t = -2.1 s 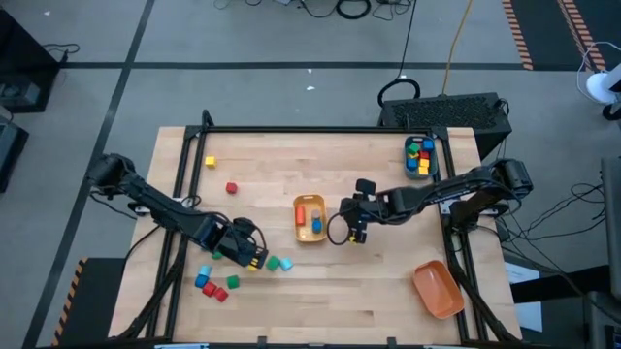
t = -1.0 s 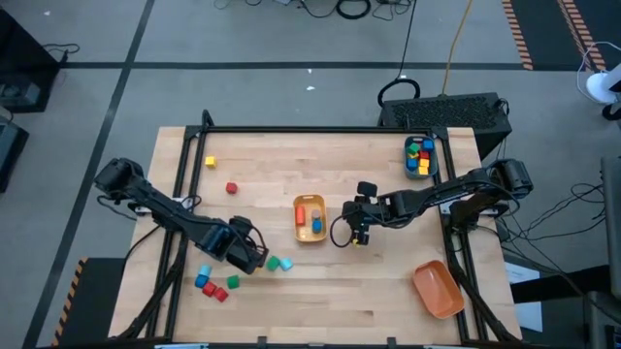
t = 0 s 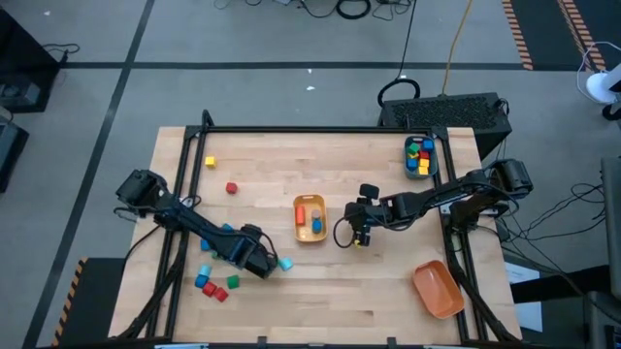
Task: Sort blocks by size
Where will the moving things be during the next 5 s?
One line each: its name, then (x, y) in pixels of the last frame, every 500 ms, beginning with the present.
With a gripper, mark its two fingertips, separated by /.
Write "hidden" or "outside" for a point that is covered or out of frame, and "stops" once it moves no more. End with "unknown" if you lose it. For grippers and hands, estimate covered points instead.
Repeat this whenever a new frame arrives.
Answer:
yellow cylinder: hidden hidden (300, 208) (303, 210) (308, 213) (309, 217) stops
green cylinder: (216, 249) (216, 249) (216, 249) (216, 249) (216, 249) (216, 249) hidden hidden hidden hidden (284, 207)
robot's left gripper: (249, 253)/(259, 257) (258, 239)/(265, 243) (298, 210)/(303, 216) (307, 206)/(313, 212) (306, 204)/(315, 211) (267, 205)/(278, 214) (218, 245)/(231, 250) (209, 247)/(223, 251) (216, 250)/(227, 253) (228, 244)/(236, 248) (272, 215)/(278, 220)

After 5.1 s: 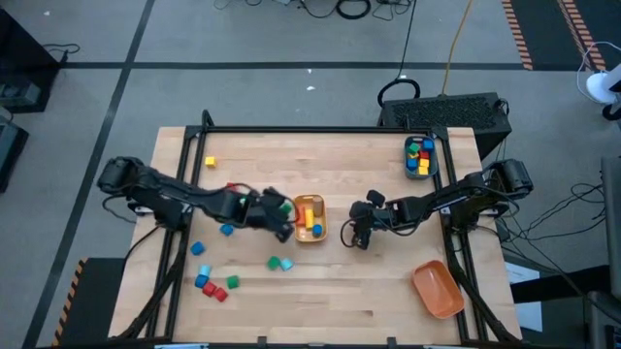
green cylinder: (284, 207) (302, 209) (310, 225) (302, 231) stops
robot's left gripper: (283, 211)/(288, 216) (298, 207)/(303, 213) (299, 199)/(307, 211) (262, 175)/(273, 186) (220, 147)/(235, 151) (209, 145)/(226, 148) (204, 155)/(225, 156) (199, 167)/(218, 166) (206, 162)/(224, 160) (208, 163)/(216, 161) (224, 166)/(231, 166)
robot's right gripper: (349, 224)/(352, 216) (349, 219)/(353, 211) (345, 216)/(349, 208) (328, 196)/(331, 187) (329, 181)/(333, 172) (338, 186)/(342, 178) (344, 190)/(348, 182) (343, 191)/(347, 183) (343, 192)/(347, 183) (343, 192)/(347, 183) (343, 197)/(346, 189)

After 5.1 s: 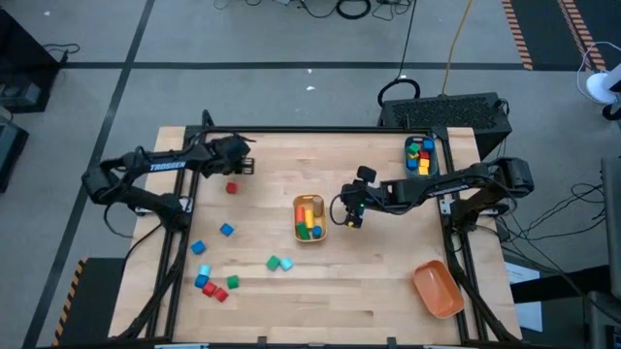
yellow cube: hidden (292, 166) (301, 173) (312, 183) (311, 184) (315, 181) (332, 173) hidden hidden hidden hidden
robot's left gripper: (230, 165)/(238, 165) (283, 160)/(288, 164) (308, 174)/(310, 179) (316, 181)/(317, 187) (316, 183)/(317, 188) (316, 183)/(317, 188) (315, 182)/(318, 192) (312, 179)/(316, 189) (311, 180)/(315, 190) (298, 174)/(305, 183) (280, 171)/(289, 179)
robot's right gripper: (341, 199)/(344, 190) (342, 202)/(345, 192) (334, 203)/(337, 192) (320, 199)/(326, 180) (310, 194)/(316, 178) (311, 189)/(314, 180) (330, 175)/(334, 168) (398, 157)/(405, 152) (419, 162)/(426, 159) (424, 157)/(431, 155) (420, 158)/(430, 155)

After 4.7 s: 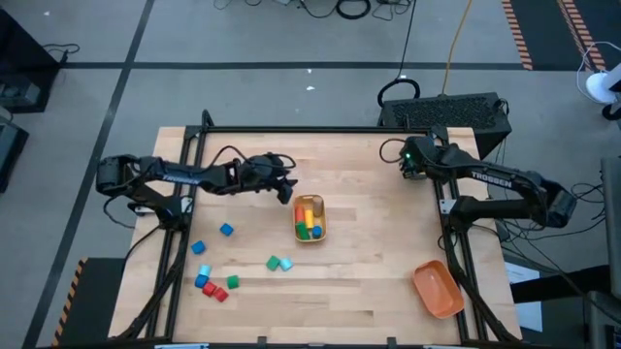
red cube: hidden hidden hidden hidden hidden hidden hidden hidden (268, 180) (281, 183) (296, 185)
robot's left gripper: (291, 172)/(298, 181) (271, 167)/(281, 176) (248, 176)/(259, 183) (229, 180)/(242, 185) (225, 180)/(237, 185) (232, 183)/(244, 188) (236, 188)/(244, 192) (249, 186)/(255, 190) (260, 183)/(266, 187) (285, 183)/(290, 188) (299, 183)/(302, 188)
robot's right gripper: (422, 158)/(429, 156) (419, 159)/(431, 155) (390, 157)/(399, 152) (377, 165)/(386, 159) (375, 166)/(383, 159) (375, 166)/(383, 159) (375, 165)/(383, 159) (367, 164)/(375, 157) (336, 186)/(340, 175) (324, 206)/(326, 194) (321, 202)/(324, 190)

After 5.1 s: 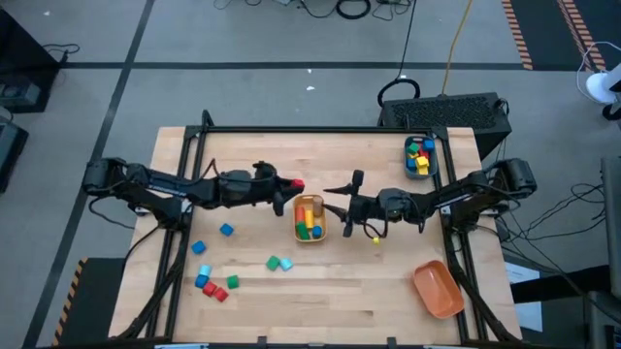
red cube: (298, 185) (310, 191) (325, 200) (329, 191) (348, 174) (381, 156) (397, 154) (414, 151) hidden hidden hidden
robot's left gripper: (300, 183)/(303, 188) (313, 189)/(315, 195) (329, 199)/(331, 205) (329, 199)/(331, 206) (316, 193)/(320, 203) (310, 191)/(314, 201) (309, 191)/(314, 202) (307, 191)/(312, 202) (305, 190)/(310, 200) (260, 199)/(268, 209) (267, 226)/(268, 240)
robot's right gripper: (321, 203)/(323, 191) (318, 204)/(322, 186) (318, 205)/(322, 188) (320, 201)/(321, 192) (338, 172)/(342, 166) (391, 159)/(398, 156) (408, 162)/(415, 160) (407, 165)/(416, 161) (408, 161)/(419, 157) (389, 166)/(399, 160) (369, 181)/(375, 172)

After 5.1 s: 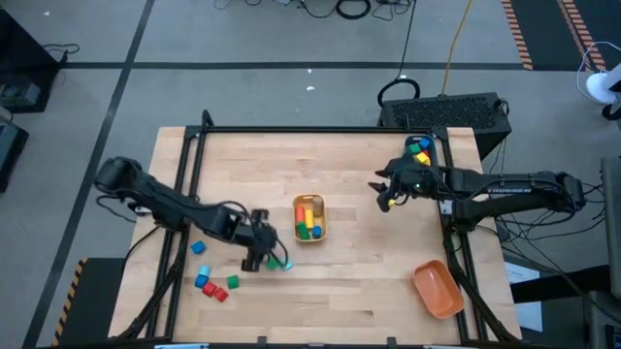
green cube: (273, 263) (275, 272) (277, 281) (277, 281) (277, 281) hidden hidden (294, 273) (307, 265) hidden hidden
robot's left gripper: (273, 237)/(271, 251) (274, 253)/(269, 266) (268, 255)/(263, 267) (280, 273)/(272, 283) (281, 278)/(271, 287) (283, 278)/(273, 287) (287, 271)/(282, 279) (294, 272)/(291, 280) (315, 263)/(313, 271) (321, 258)/(319, 266) (322, 259)/(320, 267)
robot's right gripper: (368, 183)/(375, 174) (368, 184)/(374, 175) (368, 185)/(375, 175) (368, 187)/(374, 178) (368, 189)/(374, 179) (368, 189)/(374, 179) (358, 207)/(363, 197) (338, 248)/(336, 234) (330, 266)/(327, 253) (318, 271)/(313, 259) (314, 266)/(312, 261)

